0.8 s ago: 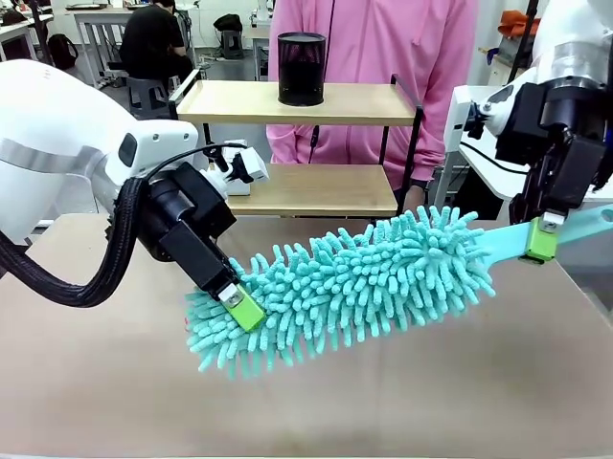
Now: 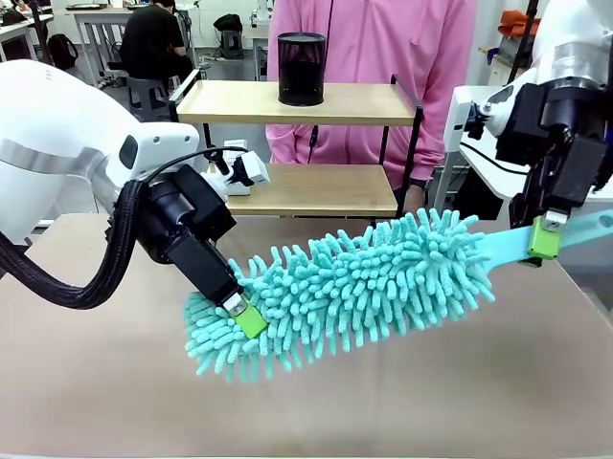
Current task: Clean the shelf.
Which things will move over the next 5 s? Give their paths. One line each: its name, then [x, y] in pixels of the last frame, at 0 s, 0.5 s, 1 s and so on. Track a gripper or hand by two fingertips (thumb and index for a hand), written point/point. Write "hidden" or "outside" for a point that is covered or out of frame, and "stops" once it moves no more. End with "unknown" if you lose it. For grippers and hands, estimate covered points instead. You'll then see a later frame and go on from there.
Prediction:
turquoise microfiber duster: [368, 287] [345, 305] [230, 210] [96, 104] [23, 77] [53, 131] [58, 149] [53, 146] [53, 145] [55, 144] [74, 112]
person's hand: outside outside outside outside outside [255, 180]/[246, 189] [159, 117]/[158, 138] [99, 85]/[108, 99] [101, 87]/[113, 98] [102, 86]/[115, 99] [115, 81]/[127, 93]
robot's left gripper: [264, 333]/[269, 335] [238, 348]/[243, 349] [159, 283]/[167, 285] [14, 171]/[30, 175] outside [60, 177]/[63, 185] [37, 166]/[41, 174] [38, 166]/[41, 175] [38, 166]/[42, 175] [22, 150]/[40, 191] [17, 151]/[34, 193]
robot's right gripper: [528, 263]/[550, 245] [528, 238]/[553, 212] [558, 230]/[572, 186] [549, 227]/[563, 183] stops

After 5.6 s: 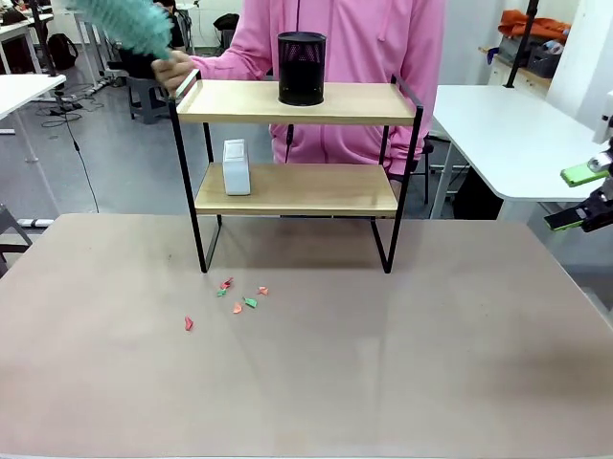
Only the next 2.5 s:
turquoise microfiber duster: [125, 19] [177, 28] [230, 36] [267, 39] [287, 36] [302, 34]
person's hand: [153, 65]/[159, 76] [204, 87]/[212, 97] [254, 109]/[264, 119] [289, 121]/[299, 129] [301, 119]/[311, 127] [310, 119]/[320, 127]
robot's left gripper: outside [28, 186]/[57, 234] [72, 210]/[93, 256] [67, 205]/[89, 252] stops
robot's right gripper: [549, 225]/[564, 180] [480, 235]/[491, 192] [400, 271]/[401, 228] [408, 263]/[411, 220] stops

